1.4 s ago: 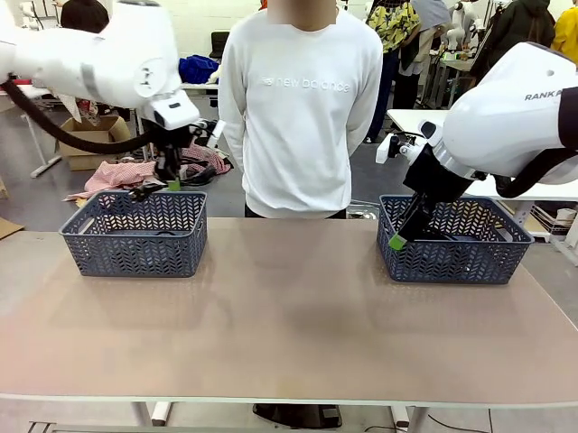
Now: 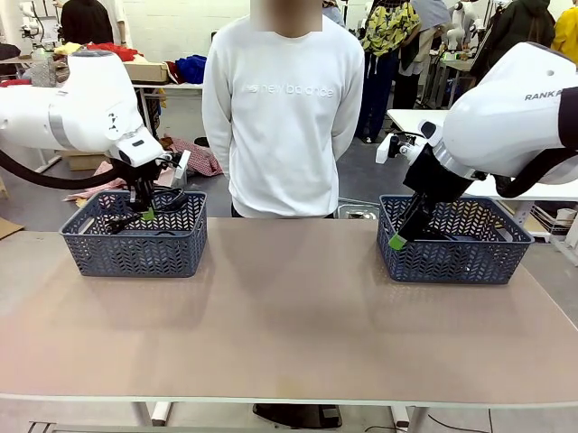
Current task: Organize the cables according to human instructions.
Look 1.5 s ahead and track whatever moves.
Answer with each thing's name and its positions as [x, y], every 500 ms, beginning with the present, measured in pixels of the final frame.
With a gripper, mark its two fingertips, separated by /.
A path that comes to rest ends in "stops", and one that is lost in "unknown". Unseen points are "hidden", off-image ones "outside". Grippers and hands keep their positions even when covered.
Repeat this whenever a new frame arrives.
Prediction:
coiled black power cable: [152, 207] [153, 233] [154, 238] [154, 238]
robot's left gripper: [149, 221]/[152, 212] [147, 224]/[154, 204] stops

